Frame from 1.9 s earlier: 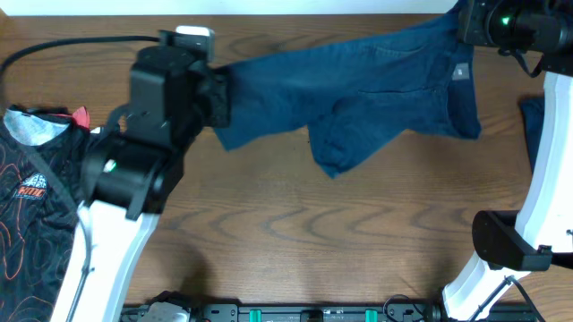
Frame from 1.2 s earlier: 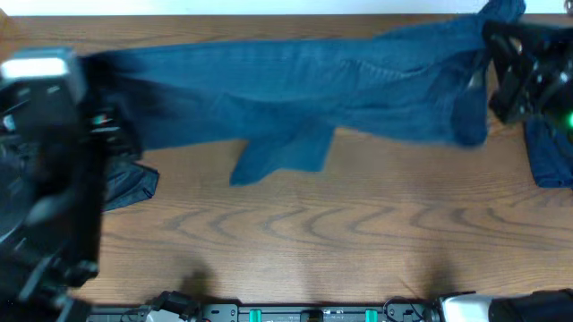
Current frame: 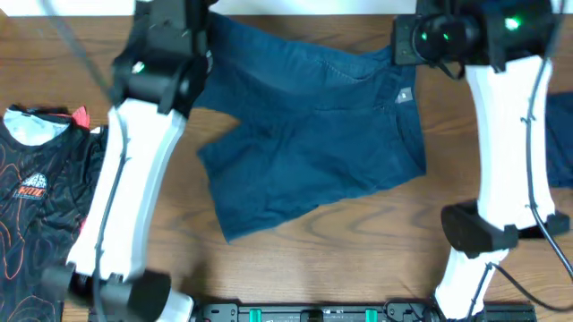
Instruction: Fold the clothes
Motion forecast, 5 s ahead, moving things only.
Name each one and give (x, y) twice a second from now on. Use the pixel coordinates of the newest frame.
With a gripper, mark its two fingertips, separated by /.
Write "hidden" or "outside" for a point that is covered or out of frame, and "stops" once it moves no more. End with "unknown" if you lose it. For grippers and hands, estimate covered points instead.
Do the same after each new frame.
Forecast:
dark blue shorts: (309, 125) (316, 126) (324, 127) (326, 138) (327, 142) (327, 147) (326, 154) (324, 157) (318, 158) stops
robot's left gripper: outside outside (217, 41)/(218, 41) (224, 79)/(225, 79) (236, 100)/(237, 101) (233, 151)/(234, 151) (237, 196)/(238, 196) (223, 187)/(224, 187) (213, 187)/(216, 187) (187, 187)/(226, 183) (200, 156)/(242, 149)
robot's right gripper: (404, 44)/(404, 44) (425, 34)/(425, 34) (427, 73)/(427, 73) (423, 76)/(423, 76) (424, 102)/(424, 102) (426, 140)/(426, 140) (424, 171)/(424, 171) (425, 173)/(425, 173) (419, 187)/(434, 194) (411, 183)/(453, 200) (419, 123)/(461, 140)

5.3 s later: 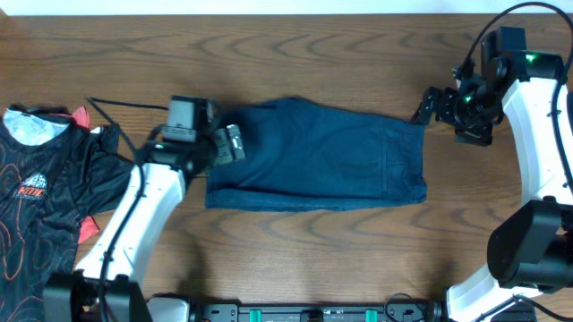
dark blue shorts: (315, 158) (315, 158) (316, 158) (311, 157) (294, 154) (287, 151) (304, 151) (324, 150) (334, 150) stops
robot's left gripper: (198, 145)/(237, 135) (203, 154)/(229, 146) (216, 160)/(237, 154) (248, 164)/(249, 164) (213, 142)/(214, 142) (221, 130)/(222, 129) (269, 135)/(270, 135) (316, 129)/(317, 130) (338, 133)/(339, 133) (346, 138)/(356, 138) (355, 136)/(368, 137)
robot's right gripper: (413, 121)/(453, 137) (408, 121)/(448, 136) (407, 120)/(446, 135) (407, 120)/(445, 135) (405, 127)/(440, 140) (398, 154)/(398, 154) (384, 170)/(384, 170) (378, 172)/(378, 172) stops

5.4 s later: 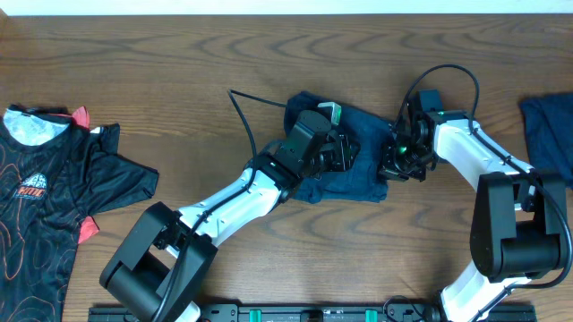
robot's left gripper: (347, 143)/(361, 144) (343, 146)/(359, 147) (342, 147)/(363, 151) (335, 162)/(355, 172) (357, 123)/(385, 137) (372, 128)/(401, 144) (276, 117)/(314, 119) (276, 154)/(283, 153) (302, 166)/(310, 166) (325, 144)/(333, 145) (317, 147)/(326, 148)
robot's right gripper: (379, 176)/(379, 176) (418, 150)/(418, 150) (439, 111)/(439, 111) (439, 117)/(439, 117) (429, 130)/(429, 130) (440, 131)/(440, 131) (450, 130)/(450, 130) stops

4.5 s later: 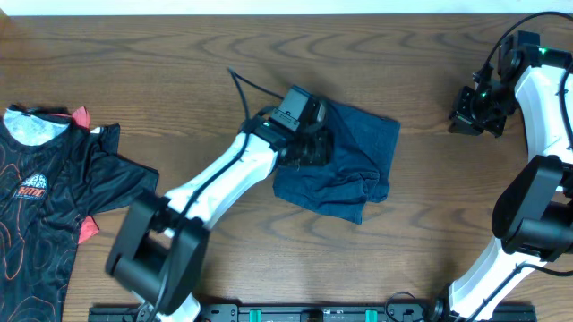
robot's left gripper: (323, 148)/(332, 148) (323, 146)/(331, 146) (299, 156)/(308, 156) (325, 153)/(333, 153) (361, 138)/(372, 140) (364, 136)/(376, 137) (376, 98)/(393, 99) (329, 115)/(348, 117) (338, 152)/(348, 154) (354, 140)/(366, 142) (362, 114)/(376, 116)

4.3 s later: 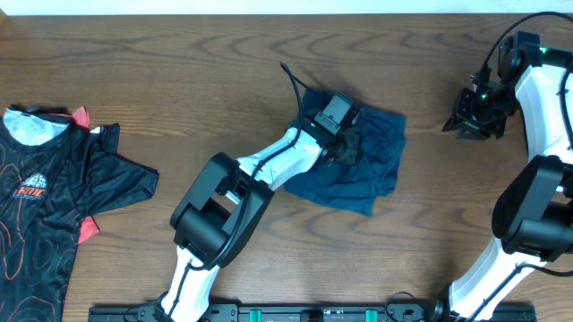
robot's left gripper: (348, 146)/(360, 149) (362, 121)/(375, 124) (354, 109)/(379, 112) (346, 116)/(382, 121) (334, 80)/(377, 90) (258, 89)/(301, 91) (239, 88)/(282, 88) (238, 89)/(281, 89) (244, 91)/(285, 91) stops
robot's right gripper: (446, 129)/(457, 135) (445, 129)/(457, 135) (426, 127)/(450, 138) (423, 128)/(450, 142) (418, 123)/(454, 140) (394, 121)/(429, 138) (379, 152)/(412, 172) (370, 143)/(401, 165) (385, 132)/(410, 157) (376, 123)/(395, 149) (388, 137)/(412, 162)

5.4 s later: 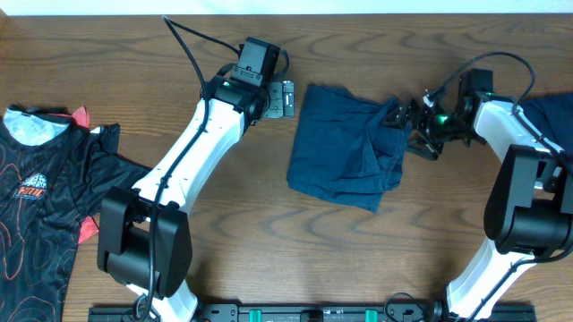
robot's left gripper: (244, 93)/(285, 93) (296, 107)/(332, 110) (375, 149)/(407, 164) (385, 161)/(417, 176) (383, 141)/(417, 159) (370, 138)/(402, 150) (387, 143)/(417, 155) (402, 160)/(433, 175) (384, 140)/(417, 154) (315, 85)/(356, 95) (277, 78)/(316, 80)
robot's right gripper: (382, 123)/(403, 146) (406, 107)/(431, 135) (417, 105)/(447, 132) (451, 83)/(483, 112) (459, 89)/(492, 119) (457, 97)/(491, 125) (456, 98)/(491, 125) (456, 99)/(491, 126) (455, 102)/(490, 129) (432, 112)/(467, 136) (396, 137)/(429, 156)

